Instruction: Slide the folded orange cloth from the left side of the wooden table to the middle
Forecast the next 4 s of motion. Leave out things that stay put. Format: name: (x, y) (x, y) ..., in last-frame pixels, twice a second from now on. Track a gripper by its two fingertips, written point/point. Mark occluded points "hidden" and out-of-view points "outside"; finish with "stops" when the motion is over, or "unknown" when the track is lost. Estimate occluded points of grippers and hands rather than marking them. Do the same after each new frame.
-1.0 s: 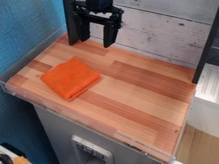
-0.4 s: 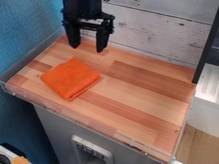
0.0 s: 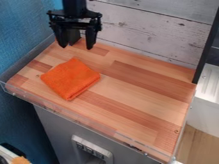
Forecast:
folded orange cloth: (70, 78) (70, 78) (70, 78) (70, 78) (73, 79) (89, 81) (108, 87) (123, 94) (126, 97)
black robot gripper: (64, 47)/(89, 49) (63, 54)/(76, 54) (67, 66)/(72, 66) (69, 78)/(73, 77) (73, 81)/(77, 81) (88, 83)/(92, 83) (107, 88)/(111, 89) (120, 94)/(125, 95) (121, 93)/(130, 96)

